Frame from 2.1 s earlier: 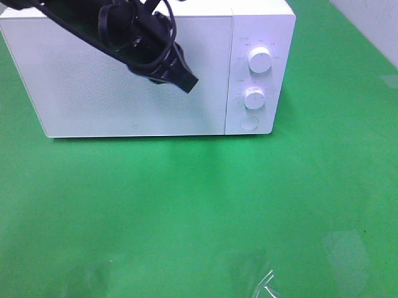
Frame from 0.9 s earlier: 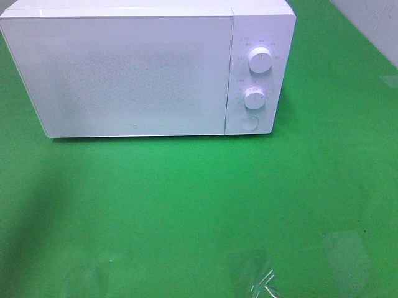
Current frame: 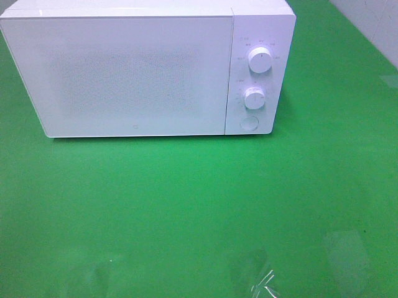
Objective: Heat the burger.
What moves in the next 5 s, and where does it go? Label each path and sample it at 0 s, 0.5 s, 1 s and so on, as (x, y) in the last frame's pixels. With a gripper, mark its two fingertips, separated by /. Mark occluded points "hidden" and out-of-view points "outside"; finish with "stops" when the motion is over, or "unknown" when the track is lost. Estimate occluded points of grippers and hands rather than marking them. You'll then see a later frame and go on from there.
right gripper: outside outside outside outside outside outside (339, 68)/(368, 70) (295, 84)/(326, 85) (238, 99)/(271, 101) (234, 99)/(269, 99) (239, 97)/(272, 98)

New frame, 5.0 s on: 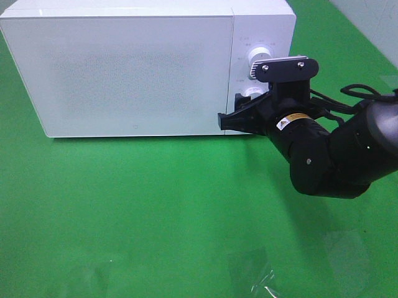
right gripper: (239, 97)/(272, 98) (235, 91)/(270, 92) (236, 92)/(270, 94) (236, 100)/(269, 101) (242, 100)/(266, 100) (246, 92)/(263, 105) (253, 89)/(256, 109) (253, 85)/(252, 112) (243, 85)/(250, 114) (245, 89)/(262, 111) (275, 90)/(287, 108)

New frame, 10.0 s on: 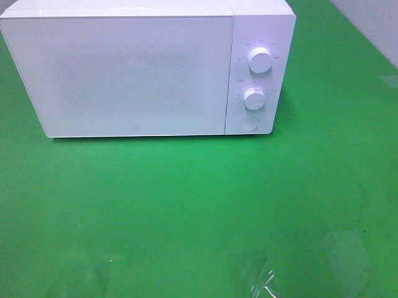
white microwave door: (126, 77) (126, 77) (126, 77) (126, 77) (126, 77) (126, 77) (126, 77) (126, 77) (126, 77) (126, 80) (124, 86)
right gripper: outside outside (308, 108)/(313, 110) (257, 120)/(261, 122) (248, 118)/(252, 121) stops

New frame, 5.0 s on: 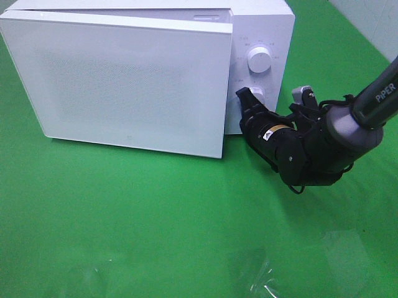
white microwave door: (124, 86) (91, 122) (57, 143) stops
right gripper: (248, 120)/(251, 124) (249, 119)/(251, 123) (264, 108)/(266, 112) (257, 111)/(261, 114) (269, 115)/(273, 117) (264, 112)/(267, 115) (223, 102)/(228, 109) (183, 94)/(190, 105) (152, 90)/(155, 110) (143, 87)/(145, 109) (154, 90)/(154, 110)

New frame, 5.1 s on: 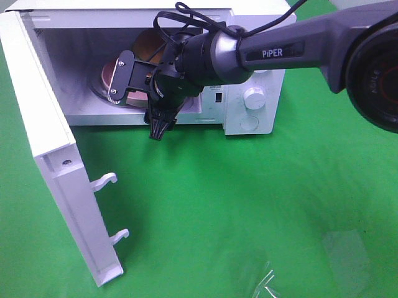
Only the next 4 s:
pink plate: (150, 79) (151, 74) (153, 68) (152, 71) (151, 75) (151, 77) (150, 81) (150, 88) (150, 93)
burger: (156, 57) (162, 55) (169, 53) hidden hidden hidden (164, 62) (162, 66) (160, 70)
right gripper: (157, 91)/(157, 110) (157, 95)/(157, 108) (158, 97)/(158, 104) (159, 100)/(160, 107) (161, 103)/(161, 109) (161, 105)/(162, 111) (162, 106)/(164, 112) (165, 107)/(168, 112) (166, 107)/(170, 113)

